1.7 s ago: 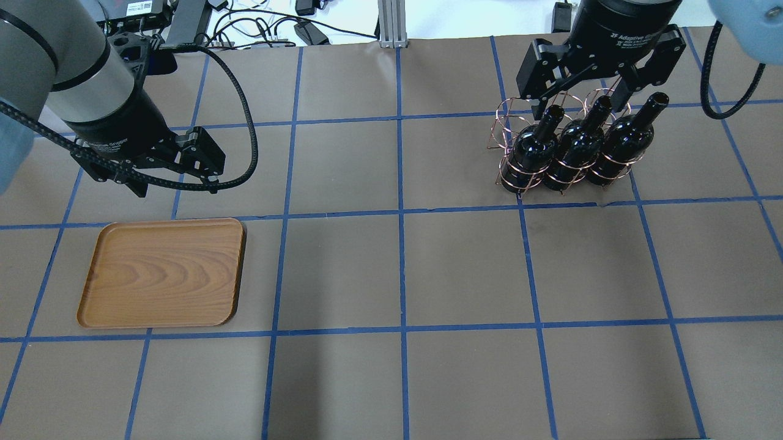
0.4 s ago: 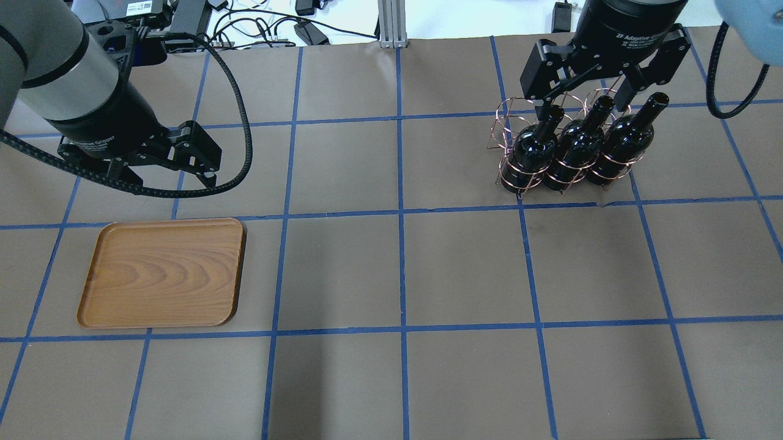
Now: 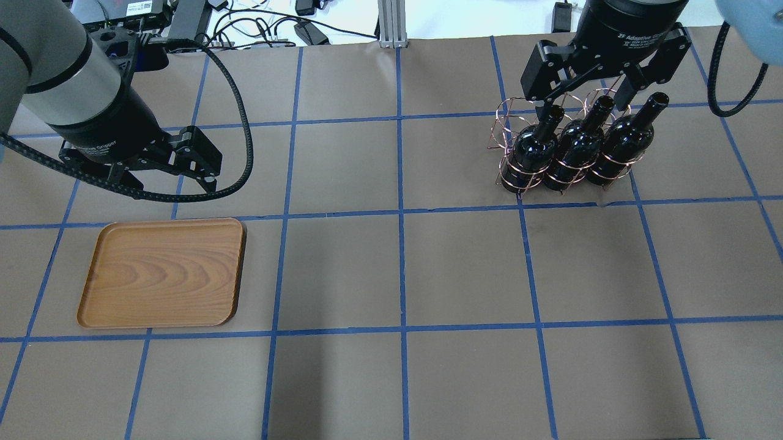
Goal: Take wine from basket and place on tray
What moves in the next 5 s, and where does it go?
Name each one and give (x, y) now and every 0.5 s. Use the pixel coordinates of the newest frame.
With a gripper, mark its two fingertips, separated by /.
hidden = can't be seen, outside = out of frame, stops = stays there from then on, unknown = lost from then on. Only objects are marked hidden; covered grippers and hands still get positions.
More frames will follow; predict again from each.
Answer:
dark wine bottle: (580, 143) (580, 143) (580, 143) (580, 143) (580, 143) (580, 143) (580, 143) (580, 143) (580, 143) (601, 114) (619, 127)
robot's right gripper: (543, 115)/(616, 105) (542, 115)/(615, 105) (542, 113)/(615, 104) (540, 108)/(612, 100) (583, 87)/(651, 82) (579, 96)/(635, 89) (574, 109)/(623, 103) (581, 114)/(614, 110) (597, 106)/(616, 104) (624, 56)/(646, 54) (653, 62)/(679, 61)

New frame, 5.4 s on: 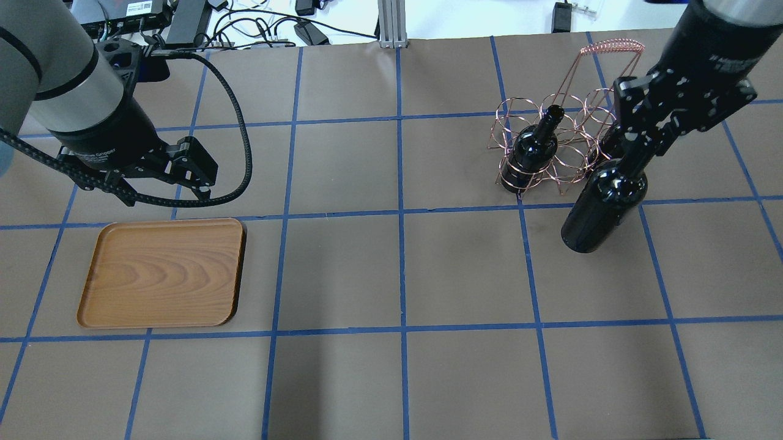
dark wine bottle: (607, 202) (525, 222) (472, 224) (423, 223) (374, 221) (377, 206) stops
robot's left gripper: (136, 200)/(204, 197) (136, 200)/(204, 197) (136, 200)/(204, 197) (135, 200)/(204, 197) (133, 198)/(201, 195) (132, 196)/(200, 193) (133, 197)/(201, 194) (133, 197)/(201, 194) (134, 198)/(202, 195) (140, 198)/(207, 194) (162, 185)/(228, 179)
robot's right gripper: (628, 152)/(654, 152) (535, 185)/(559, 186) (451, 181)/(473, 183) (396, 179)/(418, 181) (364, 189)/(384, 192) (365, 175)/(385, 178) (363, 172)/(383, 174) (364, 174)/(385, 177) (350, 165)/(404, 171) (428, 125)/(490, 127) (522, 107)/(591, 103)

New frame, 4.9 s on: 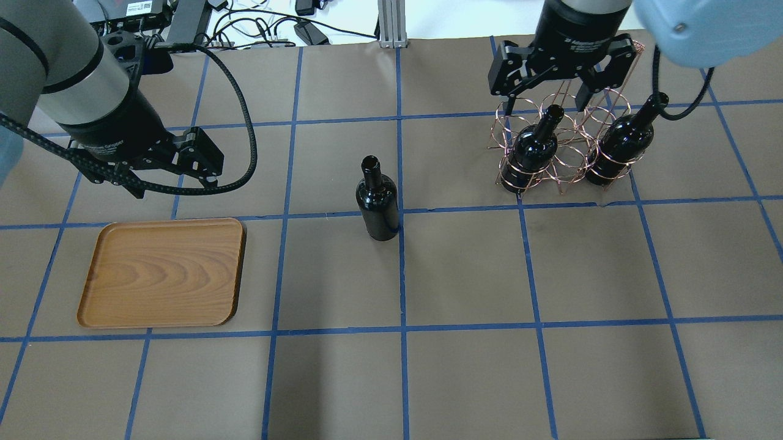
dark wine bottle: (378, 203) (378, 203) (378, 203) (378, 203) (378, 203) (378, 203) (378, 203) (377, 202) (371, 198) (302, 169) (193, 179)
robot's left gripper: (147, 192)/(213, 188) (216, 165)/(279, 161) (291, 141)/(352, 146) (339, 152)/(394, 159) (357, 166)/(406, 174) (347, 176)/(390, 184) (349, 167)/(390, 175) (356, 175)/(381, 180) (356, 171)/(374, 174) (285, 134)/(304, 138) (161, 130)/(181, 133)
robot's right gripper: (509, 110)/(576, 106) (536, 103)/(609, 99) (540, 106)/(614, 102) stops

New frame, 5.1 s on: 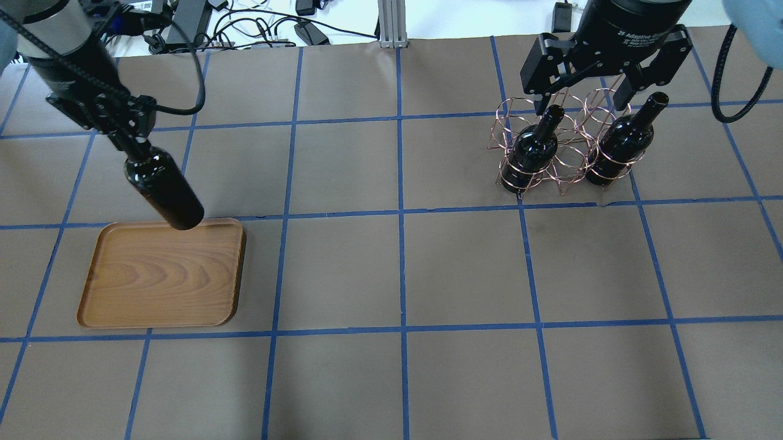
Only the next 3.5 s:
dark wine bottle: (160, 183) (118, 228) (119, 240) (126, 248) (129, 256) stops
robot's left gripper: (128, 144)/(148, 147) (72, 197)/(91, 200) (76, 210)/(94, 211) (76, 217)/(93, 219) (82, 224)/(99, 226) (48, 216)/(98, 218) (42, 198)/(103, 192) (128, 165)/(193, 158)

